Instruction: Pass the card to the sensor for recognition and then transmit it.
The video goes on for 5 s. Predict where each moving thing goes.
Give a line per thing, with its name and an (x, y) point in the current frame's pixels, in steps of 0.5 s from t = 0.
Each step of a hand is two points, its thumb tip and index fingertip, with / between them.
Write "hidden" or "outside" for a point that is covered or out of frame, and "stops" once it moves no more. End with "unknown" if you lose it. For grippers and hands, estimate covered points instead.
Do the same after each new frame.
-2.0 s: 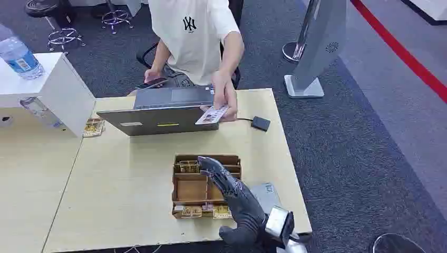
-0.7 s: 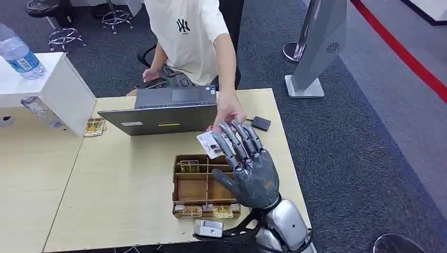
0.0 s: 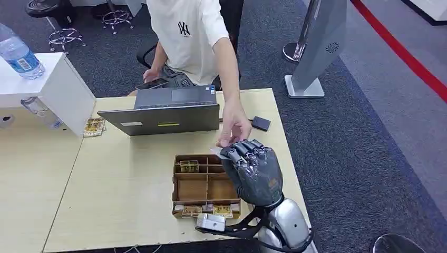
white ID card: (226, 152) (229, 161) (232, 178) (264, 181) (273, 188) (281, 189) (280, 193) (274, 198) (277, 197) (279, 196) (284, 191)
black smartphone: (152, 84) (151, 83) (149, 83) (148, 81) (147, 76) (145, 75) (144, 73) stops
robot hand: (224, 158)/(222, 152) (234, 159)/(236, 150) (239, 174)/(242, 164) (270, 179)/(274, 168) (275, 184)/(281, 174) (282, 186)/(288, 177) (281, 190)/(287, 181) (277, 194)/(281, 183) (280, 194)/(283, 183) (282, 195)/(285, 184) (286, 190)/(290, 179)
human hand on the left: (145, 80)/(151, 85) (144, 79)/(150, 85) (142, 80)/(149, 84) (143, 78)/(149, 82) (140, 69)/(149, 77) (136, 68)/(147, 75) (135, 68)/(146, 75) stops
human hand on the right: (224, 144)/(234, 142) (210, 80)/(214, 83) (197, 73)/(197, 78) (198, 76)/(199, 82) (199, 77)/(200, 82) (198, 76)/(199, 82) (196, 76)/(197, 82) (195, 77)/(196, 83) (195, 77)/(196, 83) (194, 77)/(196, 83) (191, 78)/(193, 84)

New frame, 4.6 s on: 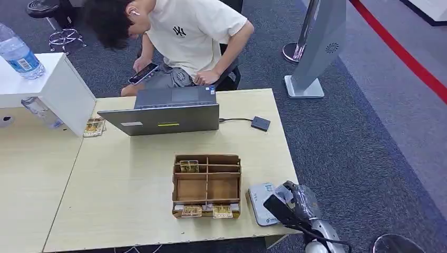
white ID card: (279, 196) (285, 189) (290, 182) (292, 179) (292, 179) (292, 179) (258, 131) (258, 124) (253, 111) (240, 90) (226, 81)
black smartphone: (143, 73) (142, 70) (141, 67) (140, 65) (139, 65) (140, 66) (139, 65) (138, 65) (137, 67) stops
robot hand: (283, 195)/(285, 184) (287, 188)/(291, 178) (291, 182)/(297, 172) (293, 179)/(299, 170) (293, 178)/(299, 170) (293, 178)/(299, 170) (251, 135)/(251, 126) (252, 127)/(252, 119) (248, 114)/(248, 107) (233, 95)/(231, 87) (218, 88)/(213, 81)
human hand on the right: (194, 77)/(196, 83) (190, 78)/(192, 84) (187, 79)/(189, 84) (185, 79)/(187, 85) (185, 79)/(187, 85) (186, 78)/(188, 85) (186, 79)/(188, 85) (186, 77)/(189, 84) (190, 73)/(193, 79) (204, 65)/(210, 72) (219, 69)/(228, 75)

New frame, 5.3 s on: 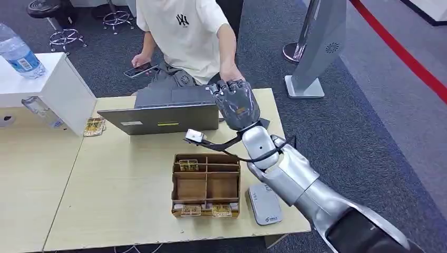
robot hand: (216, 94)/(211, 87) (216, 113)/(212, 88) (217, 131)/(212, 89) (219, 158)/(222, 117) (223, 172)/(228, 145) (225, 173)/(224, 157) (221, 178)/(220, 151) (219, 179)/(217, 159) (216, 181)/(215, 167) (213, 182)/(213, 171) (211, 182)/(211, 169)
human hand on the right: (221, 80)/(229, 85) (202, 78)/(207, 84) (182, 77)/(184, 82) (177, 75)/(180, 82) (173, 74)/(176, 81) stops

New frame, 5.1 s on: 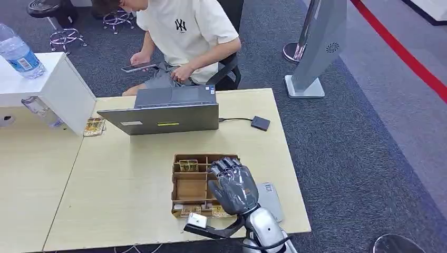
yellow card packet: (221, 210) (221, 210) (221, 210) (220, 212) (214, 218) stops
yellow card packet: hidden hidden hidden hidden hidden (242, 171) (242, 186) (242, 196) hidden hidden hidden
robot hand: (210, 182)/(210, 168) (211, 183)/(211, 167) (214, 180)/(215, 167) (218, 176)/(218, 168) (222, 172)/(222, 165) (236, 159)/(236, 154) (243, 153)/(242, 148) (240, 152)/(241, 144) (221, 164)/(226, 142) (200, 194)/(199, 178) (203, 209)/(202, 194)
human hand on the right: (172, 73)/(175, 80) (172, 73)/(175, 80) (172, 73)/(175, 80) (172, 73)/(175, 80) (172, 73)/(175, 80) (172, 73)/(175, 80) (188, 75)/(193, 81) (237, 89)/(245, 91) (236, 96)/(242, 100) (230, 95)/(236, 99) (226, 96)/(233, 102)

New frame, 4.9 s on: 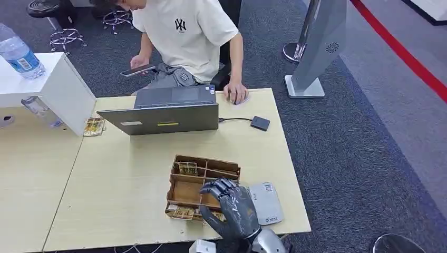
brown cardboard organizer: (203, 189) (203, 189) (203, 189) (203, 189) (203, 189) (203, 189) (203, 189) (203, 190) (203, 191) (203, 192) (206, 198)
yellow card packet: (214, 219) (214, 219) (214, 219) (213, 219) (212, 219) (212, 219) (212, 219) (214, 222) (219, 233) (219, 233) hidden
yellow card packet: (184, 213) (184, 213) (184, 213) (184, 213) (183, 213) (183, 213) (182, 213) (183, 213) (184, 215) (184, 216) (188, 224)
yellow card packet: (187, 168) (187, 168) (187, 168) (187, 168) (187, 168) (187, 168) (186, 168) (186, 169) (186, 170) (187, 171) (189, 178)
robot hand: (202, 208)/(201, 191) (208, 215)/(207, 208) (204, 218)/(201, 208) (199, 224)/(196, 212) (197, 227)/(193, 215) (196, 229)/(192, 217) (196, 231)/(192, 219) (202, 235)/(197, 224) (212, 244)/(208, 231) (215, 245)/(209, 227) (217, 245)/(211, 229)

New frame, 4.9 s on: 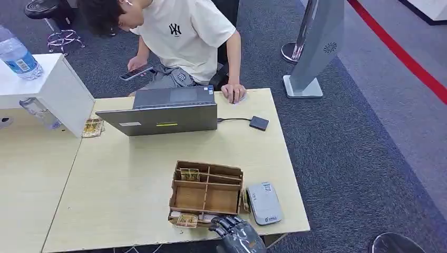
brown cardboard organizer: (206, 196) (204, 208) stops
yellow card packet: hidden hidden hidden hidden (217, 212) (220, 204) (225, 188) (234, 159) (246, 126) (257, 92) hidden
yellow card packet: (186, 220) (193, 239) stops
yellow card packet: (190, 175) (184, 191) stops
robot hand: (218, 247)/(211, 228) (216, 240)/(214, 231) (213, 238)/(212, 231) (208, 223)/(206, 217) (203, 208)/(200, 203) (205, 198)/(203, 192) (210, 179)/(208, 174) (220, 150)/(219, 143) (233, 116)/(234, 109) (246, 83)/(249, 74) (254, 75)/(260, 50)
human hand on the right: (224, 95)/(231, 102) (224, 96)/(231, 102) (224, 96)/(231, 102) (224, 96)/(231, 102) (224, 96)/(231, 102) (224, 96)/(231, 102) (224, 96)/(231, 102) (226, 93)/(235, 96) (230, 88)/(242, 85) (234, 83)/(248, 75) (234, 86)/(245, 84)

